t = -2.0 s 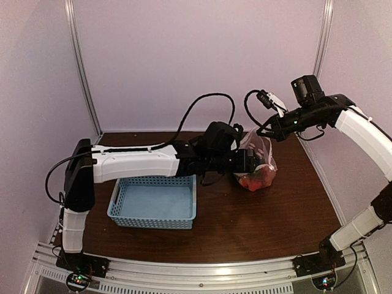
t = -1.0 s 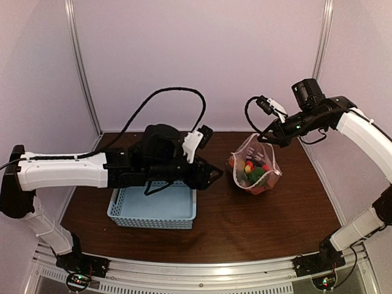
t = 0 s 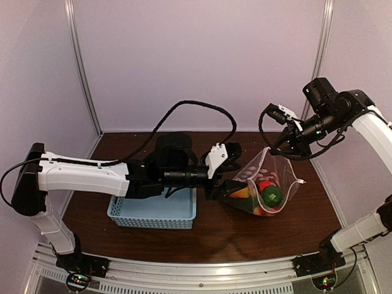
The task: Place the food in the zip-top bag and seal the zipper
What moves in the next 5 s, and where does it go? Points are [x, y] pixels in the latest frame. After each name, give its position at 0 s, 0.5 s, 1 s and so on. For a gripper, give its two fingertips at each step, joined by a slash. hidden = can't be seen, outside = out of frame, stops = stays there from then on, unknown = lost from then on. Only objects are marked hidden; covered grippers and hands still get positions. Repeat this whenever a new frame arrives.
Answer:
clear zip-top bag of toy food: [263, 184] [263, 184] [264, 185] [264, 185] [259, 181] [250, 174] [246, 170] [246, 168] [250, 159] [252, 165] [260, 171]
robot's left gripper: [241, 168]/[246, 186] [254, 172]/[257, 186] [253, 178]/[255, 186] [252, 178]/[253, 181] [243, 167]/[243, 168] [229, 151]/[229, 151] [225, 147]/[225, 147] [224, 146]/[224, 146] [216, 143]/[216, 143] [214, 149]/[214, 149] [208, 150]/[209, 152]
robot's right gripper: [271, 153]/[271, 152] [271, 153]/[271, 153] [271, 154]/[271, 153] [269, 153]/[269, 153] [283, 133]/[283, 128] [293, 176]/[293, 164] [276, 197]/[276, 184] [266, 175]/[267, 171] [280, 140]/[280, 140] [290, 142]/[290, 142] [295, 141]/[295, 140]

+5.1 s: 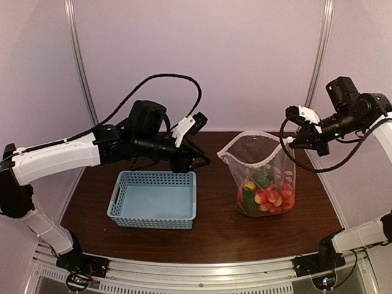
clear zip-top bag of toy food: [262, 172] [258, 165] [258, 182] [254, 180] [255, 180] [253, 180] [253, 181] [255, 180] [258, 177] stops
robot's left gripper: [204, 155]/[210, 162] [234, 105]/[247, 124] [274, 119]/[285, 134] [279, 122]/[287, 132] [281, 133]/[286, 140] [281, 135]/[283, 138] [281, 137]/[282, 138] [277, 139]/[278, 141] [261, 143]/[262, 144] [250, 148]/[251, 149] [239, 153]/[240, 154]
robot's right gripper: [291, 145]/[291, 145] [292, 129]/[292, 129] [285, 133]/[285, 133] [284, 140]/[284, 139] [283, 140]/[283, 140] [283, 142]/[283, 142] [283, 144]/[283, 144] [285, 142]/[285, 142] [291, 137]/[291, 137] stops

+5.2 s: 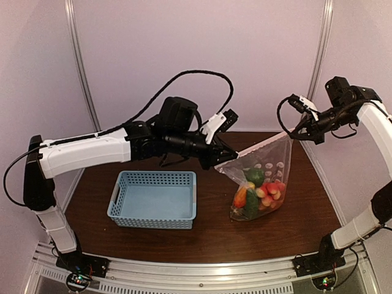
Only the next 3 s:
clear zip-top bag of toy food: [258, 176] [260, 176] [261, 168] [261, 173] [261, 189] [263, 205] [263, 205]
robot's left gripper: [235, 155]/[236, 156] [224, 160]/[225, 161] [222, 157]/[223, 158] [236, 128]/[237, 128] [226, 185]/[230, 193] [155, 133]/[177, 146] unknown
robot's right gripper: [292, 136]/[292, 136] [293, 136]/[294, 136] [293, 134]/[293, 133] [292, 113]/[292, 113] [299, 162]/[302, 152] [291, 128]/[308, 121] unknown

